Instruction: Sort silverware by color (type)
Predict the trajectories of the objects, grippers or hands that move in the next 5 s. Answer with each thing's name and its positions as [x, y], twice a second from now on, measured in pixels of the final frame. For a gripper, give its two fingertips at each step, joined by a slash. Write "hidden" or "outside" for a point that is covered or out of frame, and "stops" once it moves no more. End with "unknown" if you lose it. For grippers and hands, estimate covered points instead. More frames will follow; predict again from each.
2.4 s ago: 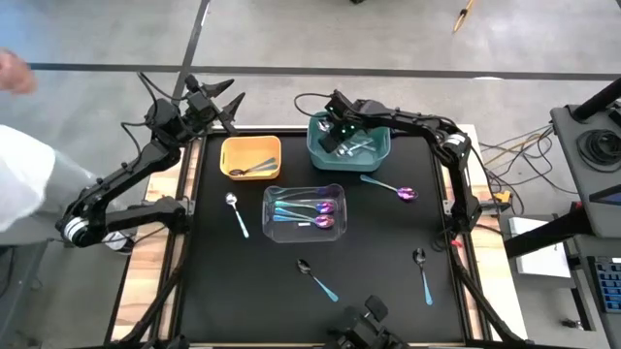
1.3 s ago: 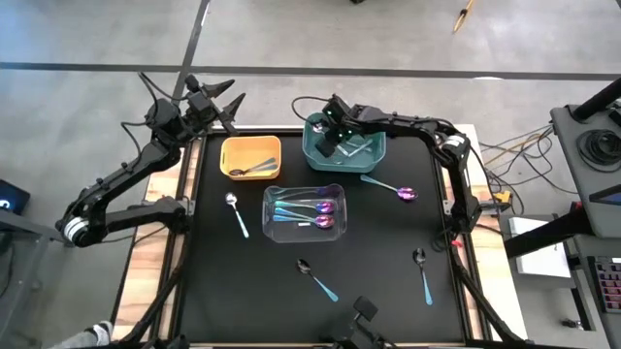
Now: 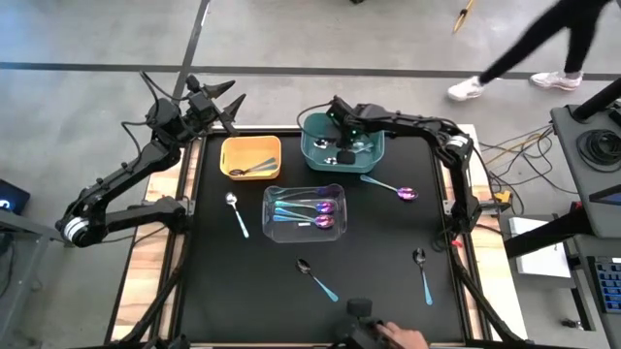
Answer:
robot's right gripper: [337, 144]/[337, 144] [338, 146]/[338, 146] [337, 145]/[337, 145] [337, 146]/[337, 142] [349, 151]/[348, 148] [348, 153]/[347, 148] [349, 158]/[348, 152] [350, 156]/[350, 155] [349, 152]/[349, 151] [344, 154]/[344, 153] [344, 155]/[344, 153]

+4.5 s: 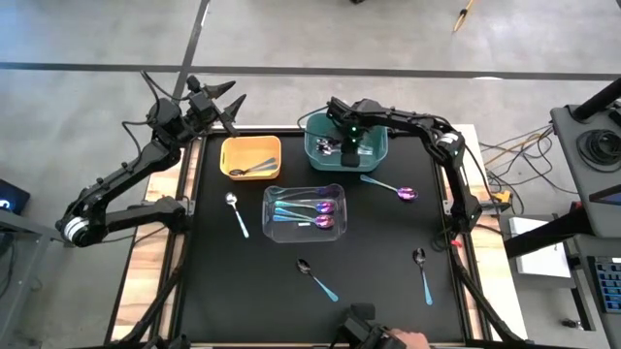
robot's left gripper: [236, 83]/[245, 94] [236, 83]/[245, 94] [236, 83]/[245, 94] [253, 106]/[255, 114] [264, 122]/[264, 131] [263, 117]/[263, 128] [265, 121]/[265, 132] stops
robot's right gripper: [344, 154]/[344, 153] [344, 155]/[344, 153] [343, 151]/[344, 148] [336, 134]/[336, 134] [353, 145]/[353, 145] [370, 166]/[370, 166] [383, 194]/[383, 194] [388, 196]/[388, 195] [384, 194]/[385, 189] [386, 195]/[389, 187] [388, 191]/[391, 183]

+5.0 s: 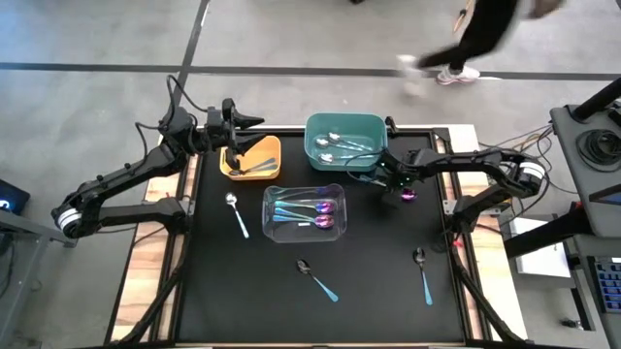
iridescent purple spoon: [390, 187] [389, 188] [386, 187] [372, 179] [346, 175] [322, 186] [307, 200] [301, 213] [301, 216] [305, 216] [303, 221]
robot's left gripper: [264, 121]/[266, 133] [265, 121]/[266, 133] [265, 121]/[266, 133] [265, 121]/[266, 134] [259, 115]/[261, 128] [253, 109]/[257, 121] [249, 112]/[253, 124] [244, 116]/[248, 128] stops
robot's right gripper: [388, 191]/[391, 183] [390, 192]/[390, 192] [389, 189]/[389, 189] [371, 182]/[371, 182] [345, 174]/[345, 174] [322, 190]/[322, 189] [306, 203]/[306, 203] [301, 215]/[301, 215] [302, 217]/[302, 217] [308, 218]/[308, 218] [306, 221]/[306, 221]

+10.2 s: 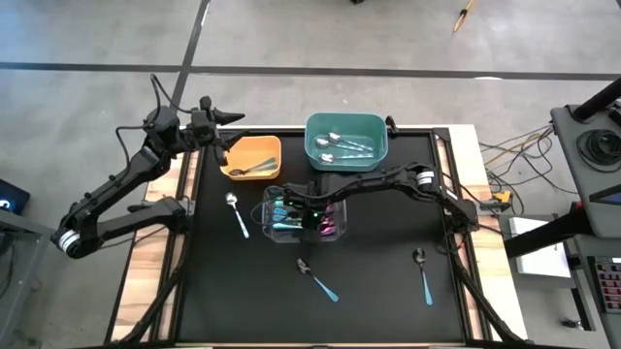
robot's right gripper: [306, 229]/[306, 229] [306, 232]/[306, 226] [302, 227]/[303, 222] [306, 223]/[308, 219] [327, 224]/[329, 219] [373, 231]/[377, 228] [409, 252]/[414, 250] [422, 266]/[427, 264] [420, 271]/[427, 270] [418, 277]/[426, 274] [422, 278]/[422, 278]

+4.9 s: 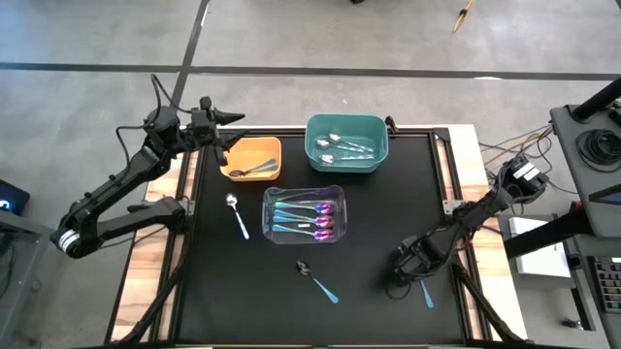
dark metal spoon: [420, 278] [420, 277] [388, 243] [359, 211] [335, 185] [315, 163] [308, 161] [302, 159] [297, 159] [292, 158] [289, 158]
robot's left gripper: [245, 116]/[249, 129] [245, 116]/[249, 129] [245, 116]/[249, 128] [245, 116]/[249, 128] [251, 118]/[255, 130] [276, 141]/[278, 153] [289, 146]/[294, 158] [298, 145]/[304, 156] [298, 146]/[301, 150] [300, 151]/[300, 151] [280, 162]/[280, 162]
robot's right gripper: [421, 278]/[422, 277] [420, 278]/[420, 278] [380, 248]/[380, 248] [344, 205]/[344, 205] [320, 172]/[320, 172] [306, 151]/[306, 151] [299, 146]/[299, 146] [299, 144]/[299, 144] [299, 144]/[299, 144] [297, 148]/[301, 143] [305, 154]/[310, 145]

